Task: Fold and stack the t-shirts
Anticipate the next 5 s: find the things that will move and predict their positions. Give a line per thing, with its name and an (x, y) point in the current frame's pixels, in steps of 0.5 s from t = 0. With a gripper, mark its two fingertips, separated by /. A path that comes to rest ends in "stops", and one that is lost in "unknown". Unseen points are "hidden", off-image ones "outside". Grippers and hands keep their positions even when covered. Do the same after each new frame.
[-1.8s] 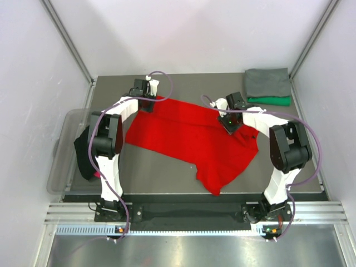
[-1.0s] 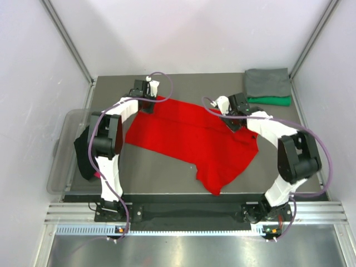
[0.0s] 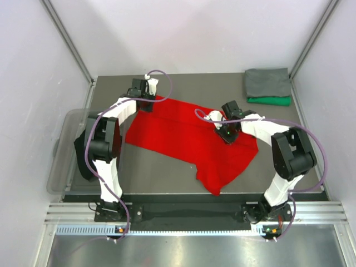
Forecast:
robot's right gripper: (226, 143)/(227, 142) (230, 132)/(231, 131) (230, 125)/(231, 124) (225, 137)/(226, 135) (227, 141)/(228, 140) (230, 129)/(231, 128) (228, 130)/(230, 127) (226, 132)/(229, 129) (227, 128)/(228, 127) (227, 127)/(228, 127) (224, 136)/(224, 136)

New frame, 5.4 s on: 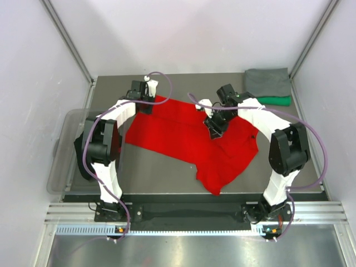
red t-shirt: (198, 140) (198, 140) (199, 139) (200, 137) (202, 134) stops
robot's left gripper: (152, 111)/(152, 111) (155, 99)/(155, 99) (155, 104)/(155, 104) (155, 101)/(155, 101) (155, 95)/(155, 95) (148, 77)/(149, 77) (146, 130)/(149, 131) (145, 129)/(148, 130) (145, 129)/(147, 130) (139, 127)/(141, 128) (138, 126)/(141, 127)
robot's right gripper: (212, 139)/(214, 134) (238, 122)/(242, 119) (251, 126)/(256, 123) (256, 122)/(261, 120) (257, 116)/(263, 114) (251, 100)/(258, 96) (234, 139)/(238, 135) (217, 131)/(219, 127) (215, 129)/(218, 126) (215, 132)/(217, 128) (215, 131)/(215, 130)

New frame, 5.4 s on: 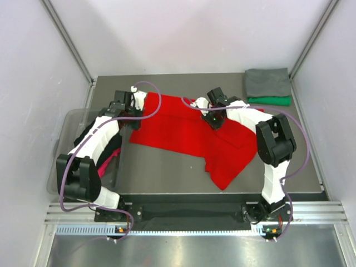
robot's left gripper: (138, 126)/(140, 126) (138, 122)/(141, 123) (146, 119)/(148, 120) (145, 116)/(148, 117) (146, 117)/(148, 118) (146, 118)/(148, 118) (142, 128)/(145, 129) (135, 136)/(137, 137) (131, 143)/(134, 145) (133, 143)/(136, 144) (135, 143)/(136, 144)
robot's right gripper: (213, 129)/(214, 128) (214, 127)/(216, 122) (223, 178)/(223, 174) (221, 193)/(219, 187) (222, 191)/(220, 184) (221, 186)/(221, 186) (226, 169)/(226, 169) (228, 166)/(228, 166) stops

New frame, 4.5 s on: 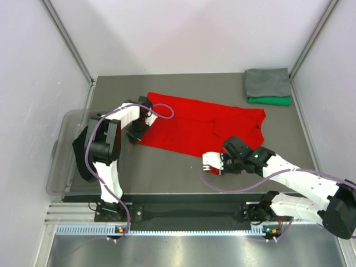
red t-shirt: (201, 131) (201, 131) (202, 131) (204, 127) (205, 123) stops
robot's left gripper: (133, 143)/(135, 144) (135, 143)/(136, 144) (134, 140)/(134, 140) (136, 119)/(136, 119) (140, 111)/(140, 111) (145, 107)/(145, 107) (146, 106)/(146, 106) (143, 99)/(146, 102) (146, 105)/(149, 107) (149, 111)/(152, 113) (149, 112)/(152, 113)
robot's right gripper: (227, 166)/(227, 166) (227, 166)/(227, 166) (233, 158)/(233, 158) (240, 146)/(240, 146) (252, 127)/(252, 127) (247, 117)/(247, 117) (247, 109)/(247, 109) (243, 104)/(247, 101) (235, 118)/(236, 117) (232, 129)/(233, 128) (229, 131)/(230, 130)

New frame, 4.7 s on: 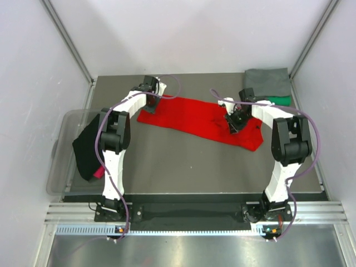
robot's left gripper: (149, 112)/(152, 113) (149, 112)/(152, 113) (146, 112)/(149, 114) (147, 112)/(150, 114) (147, 114)/(151, 115) (147, 116)/(150, 117) (146, 114)/(148, 116) (144, 104)/(150, 109) (142, 121)/(145, 129) (141, 120)/(144, 128) (142, 123)/(142, 123)
robot's right gripper: (231, 133)/(232, 132) (225, 119)/(226, 118) (233, 112)/(237, 108) (254, 146)/(261, 142) (252, 152)/(257, 148) (254, 152)/(254, 152) (261, 150)/(261, 150) (261, 151)/(263, 149) (259, 153)/(262, 151) (258, 156)/(260, 155) (257, 157)/(259, 156)

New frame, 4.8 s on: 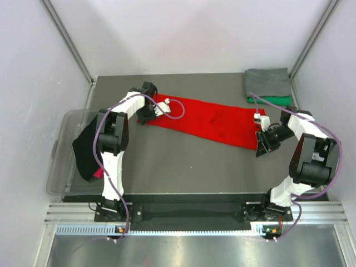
red t-shirt: (206, 121) (205, 122) (205, 125) (207, 130) (205, 133) (200, 137) (197, 138) (194, 137) (190, 137) stops
robot's left gripper: (141, 122)/(142, 124) (141, 123)/(141, 123) (139, 138)/(139, 138) (143, 160)/(143, 160) (144, 169)/(144, 169) (140, 176)/(140, 176) (140, 179)/(140, 179) (147, 181)/(147, 181) (165, 193)/(165, 193) (187, 192)/(187, 192) (206, 186)/(206, 190)
robot's right gripper: (257, 156)/(260, 155) (257, 156)/(260, 155) (257, 152)/(261, 151) (256, 132)/(261, 132) (251, 124)/(256, 123) (246, 120)/(251, 118) (238, 113)/(238, 113) (233, 101)/(233, 101) (219, 91)/(219, 91) (206, 77)/(206, 77) (202, 74)/(207, 70)

